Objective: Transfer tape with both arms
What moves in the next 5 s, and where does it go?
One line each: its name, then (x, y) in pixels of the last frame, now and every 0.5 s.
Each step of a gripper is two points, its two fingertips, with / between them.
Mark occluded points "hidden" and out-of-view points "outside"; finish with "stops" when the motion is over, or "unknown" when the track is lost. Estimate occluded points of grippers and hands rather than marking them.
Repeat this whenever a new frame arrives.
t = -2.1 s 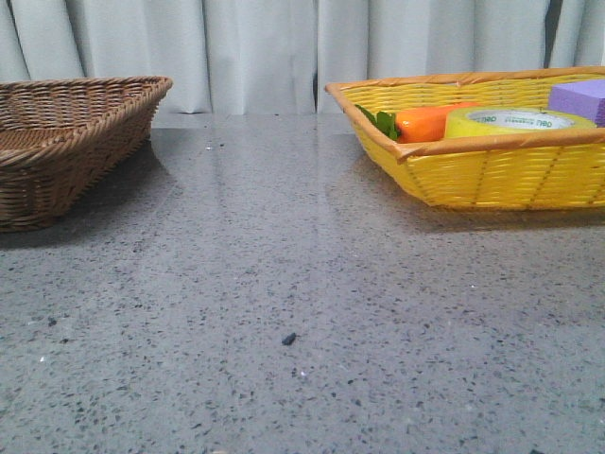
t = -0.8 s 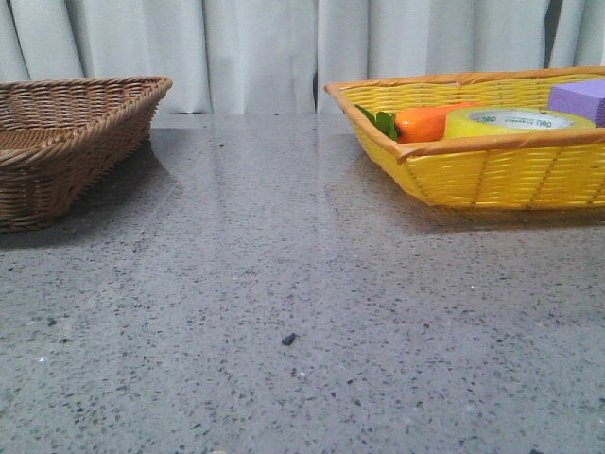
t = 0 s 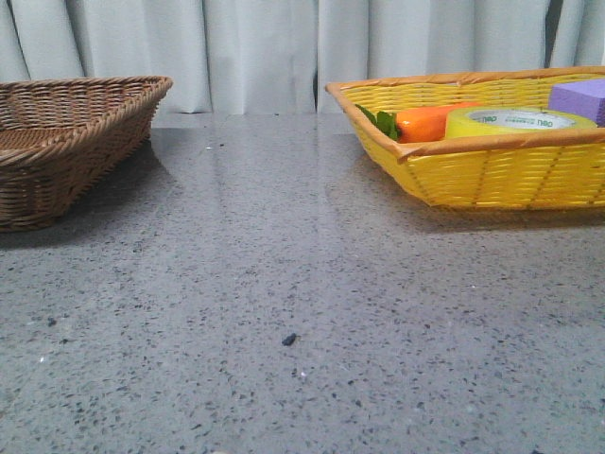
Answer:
yellow tape roll: (520, 153) (520, 153) (520, 153) (520, 153) (520, 153) (521, 153) (521, 153) (515, 127) (398, 128) (249, 149) (249, 176)
robot's right gripper: outside outside outside outside outside (515, 29)/(573, 29) (501, 118)/(533, 116) (512, 102)/(529, 101) outside (245, 99)/(263, 97) (235, 109)/(279, 102)

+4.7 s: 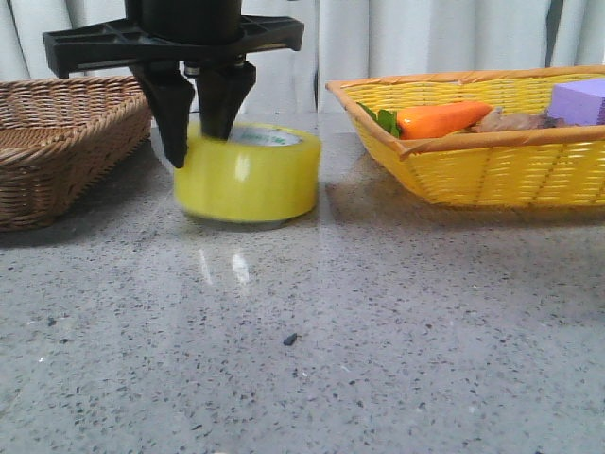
yellow tape roll: (247, 172) (251, 179) (251, 179) (251, 179) (251, 179) (239, 167) hidden (0, 57) (8, 129) (10, 150) (10, 150)
robot's left gripper: outside outside outside (235, 118)/(274, 128) (266, 186)/(298, 203) (284, 185)/(297, 191) outside (18, 35)/(31, 37) (30, 104)/(52, 107) (12, 2)/(29, 2) outside
robot's right gripper: (247, 112)/(269, 108) (254, 41)/(298, 34) outside outside outside outside outside outside outside outside outside

